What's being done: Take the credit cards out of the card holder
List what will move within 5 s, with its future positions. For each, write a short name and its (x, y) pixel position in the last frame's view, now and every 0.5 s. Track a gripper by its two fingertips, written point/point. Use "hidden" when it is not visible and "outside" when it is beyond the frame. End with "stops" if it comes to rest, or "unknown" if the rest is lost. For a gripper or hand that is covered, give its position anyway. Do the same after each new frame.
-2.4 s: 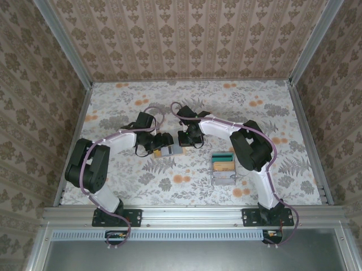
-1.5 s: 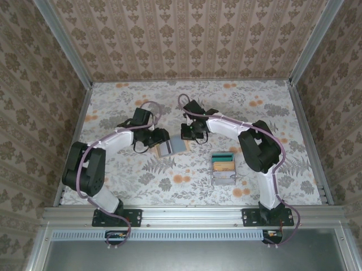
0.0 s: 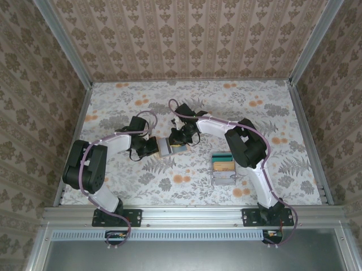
white card with black stripe: (165, 147) (165, 147) (166, 146) (169, 146) (166, 146) (167, 146) (176, 141) (186, 135) (192, 132) hidden hidden
robot's left gripper: (157, 152)/(157, 152) (158, 151)/(158, 151) (157, 151)/(157, 151) (158, 151)/(158, 151) (158, 151)/(158, 151) (158, 151)/(158, 151) (157, 151)/(157, 151) (157, 151)/(157, 151) (153, 139)/(161, 136) (147, 138)/(160, 134) (145, 141)/(158, 137)
robot's right gripper: (170, 145)/(172, 145) (170, 146)/(172, 146) (173, 145)/(174, 145) (176, 143)/(178, 143) (172, 143)/(175, 144) (173, 144)/(173, 144) (181, 142)/(181, 142) (188, 135)/(189, 135) (198, 131)/(198, 131) (217, 161)/(217, 161) (224, 172)/(224, 172)

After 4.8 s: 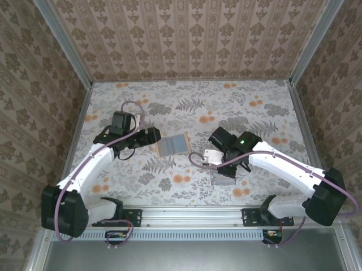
robot's left gripper: (146, 140)/(159, 136) (144, 142)/(157, 138) (143, 142)/(157, 139) (143, 143)/(157, 139) (142, 142)/(156, 138) (141, 145)/(158, 139) (144, 148)/(158, 142) (150, 150)/(159, 145) (156, 147)/(162, 144) (155, 149)/(161, 147) (156, 150)/(162, 148)
robot's right gripper: (222, 169)/(222, 169) (226, 173)/(226, 173) (224, 170)/(224, 170) (223, 170)/(223, 170) (224, 176)/(224, 168) (207, 157)/(210, 152) (186, 149)/(186, 149) (186, 143)/(186, 143) (187, 147)/(187, 147) (184, 151)/(184, 151) (184, 151)/(184, 151)

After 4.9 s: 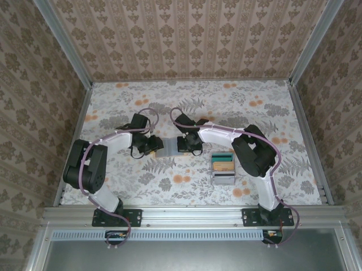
robot's left gripper: (156, 150)/(162, 148) (160, 149)/(166, 147) (161, 149)/(169, 146) (157, 145)/(164, 141) (156, 146)/(164, 143) (155, 149)/(163, 145) (156, 150)/(164, 147) (162, 150)/(170, 147) (166, 146)/(174, 143) (176, 145)/(183, 143) (158, 143)/(158, 143)
robot's right gripper: (184, 151)/(184, 151) (184, 151)/(184, 151) (184, 151)/(184, 151) (185, 149)/(185, 149) (186, 144)/(186, 144) (186, 147)/(186, 147) (186, 147)/(186, 147) (186, 147)/(186, 147) (189, 147)/(189, 147) (192, 136)/(192, 136) (175, 139)/(176, 139)

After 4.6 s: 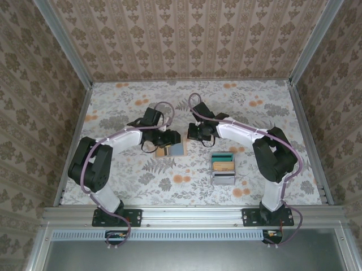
robot's left gripper: (174, 144)/(180, 142) (156, 146)/(156, 146) (155, 150)/(155, 150) stops
robot's right gripper: (191, 137)/(191, 137) (173, 141)/(174, 141) (169, 146)/(171, 146) (168, 147)/(170, 147) (167, 148)/(169, 148) (168, 148)/(170, 148) (167, 148)/(169, 149) (169, 148)/(169, 148) stops

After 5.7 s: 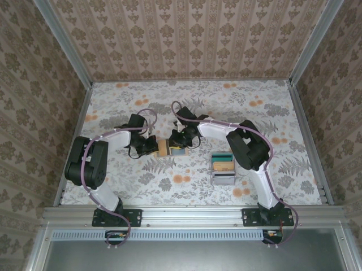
orange card with black stripe: (164, 148) (164, 148) (171, 145) (179, 141) (191, 137) (212, 154) (222, 166) stops
robot's left gripper: (157, 151)/(157, 151) (157, 151)/(157, 151) (157, 151)/(157, 151) (157, 151)/(157, 151) (157, 140)/(157, 140) (146, 129)/(157, 125) (144, 133)/(155, 129) (143, 133)/(155, 129) (143, 133)/(155, 129) (145, 137)/(153, 134) (150, 143)/(157, 140)
robot's right gripper: (170, 147)/(173, 148) (169, 148)/(170, 148) (172, 147)/(173, 147) (181, 143)/(182, 143) (194, 134)/(194, 134) (211, 152)/(212, 152) (223, 163)/(224, 162) (225, 166)/(225, 165) (223, 164)/(224, 158) (205, 142)/(206, 142) (188, 139)/(189, 139)

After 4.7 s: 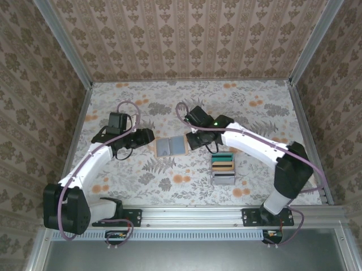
robot's left gripper: (147, 140)/(154, 137) (153, 146)/(159, 143) (155, 150)/(161, 148) (156, 152)/(162, 150) (157, 152)/(163, 150) (162, 148)/(171, 145) (161, 147)/(170, 144) (155, 144)/(159, 142) (156, 147)/(159, 146) stops
robot's right gripper: (194, 141)/(194, 140) (187, 141)/(187, 141) (186, 144)/(187, 144) (187, 148)/(187, 148) (186, 149)/(187, 149) (186, 149)/(187, 149) (186, 148)/(187, 148) (178, 139)/(181, 140) (170, 141)/(173, 141) (169, 143)/(171, 144) (170, 145)/(172, 146)

